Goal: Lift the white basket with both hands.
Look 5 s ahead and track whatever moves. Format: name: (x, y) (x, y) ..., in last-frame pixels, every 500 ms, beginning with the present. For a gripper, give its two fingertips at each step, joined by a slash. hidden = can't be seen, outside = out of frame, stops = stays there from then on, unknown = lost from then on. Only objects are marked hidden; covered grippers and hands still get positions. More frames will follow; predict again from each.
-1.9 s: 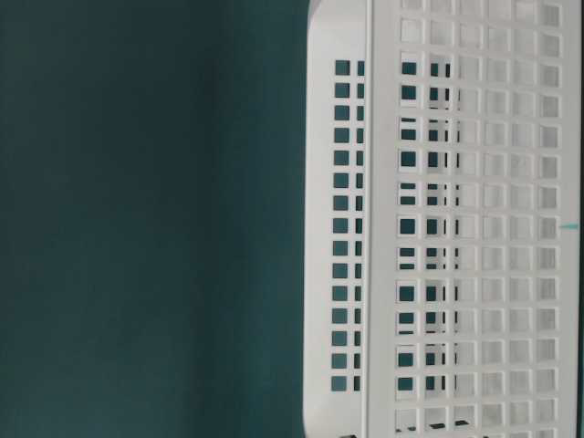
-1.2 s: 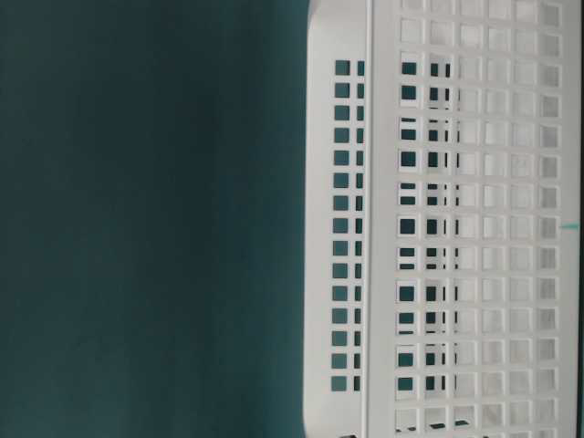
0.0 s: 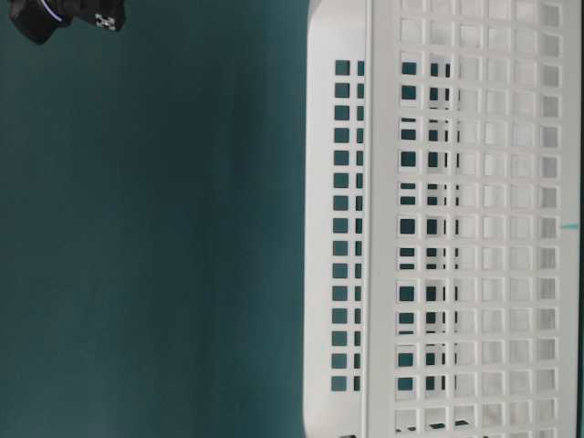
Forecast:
white plastic basket: (443, 221) (443, 221) (443, 221) (443, 221) (443, 225) (439, 228) (386, 230) (201, 223) (53, 200) (4, 188) (1, 7)
left gripper: outside outside (376, 420)/(376, 425) (412, 414)/(412, 418) (419, 428)/(430, 432) (422, 434)/(436, 436) outside outside outside outside outside
right gripper: outside (306, 2)/(306, 0) (378, 42)/(378, 37) (435, 59)/(435, 54) (439, 35)/(452, 23) (437, 26)/(456, 12) (384, 29)/(404, 13) (219, 25)/(248, 5) outside outside outside

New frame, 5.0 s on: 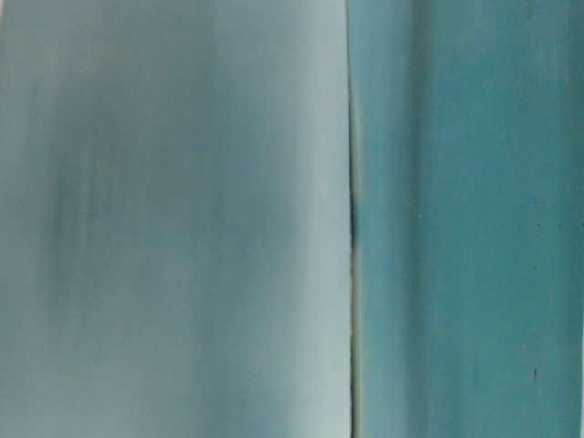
white plastic basket: (1, 7) hidden hidden (2, 173) (57, 184) (156, 198) (281, 211) (363, 224) (415, 220) (438, 220) (447, 220)
left gripper: outside outside outside outside outside (123, 418)/(128, 434) (263, 427)/(272, 436) (346, 436)/(359, 436) (391, 434)/(409, 436) (411, 436)/(433, 436) (418, 436)/(443, 436)
right gripper: outside outside outside outside outside outside (287, 14)/(305, 0) (343, 20)/(364, 5) (404, 16)/(433, 1) (426, 14)/(454, 0) (434, 13)/(463, 0)

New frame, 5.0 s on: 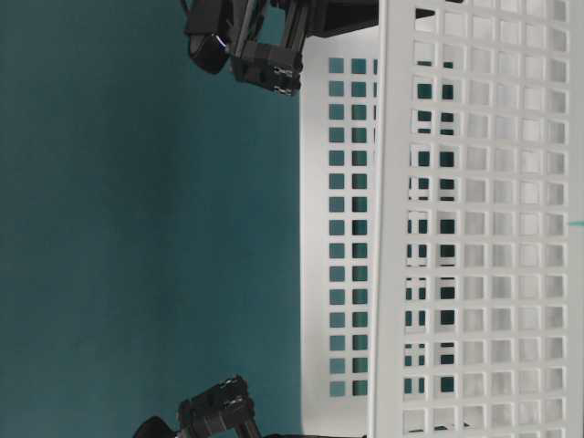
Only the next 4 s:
left gripper: (418, 436)/(443, 436) (408, 432)/(421, 436) (377, 424)/(381, 429) (358, 419)/(358, 424) outside outside outside outside outside
right gripper: (434, 13)/(463, 0) (427, 19)/(453, 6) (404, 39)/(414, 30) (345, 33)/(345, 27) (276, 5)/(276, 1) outside outside outside outside

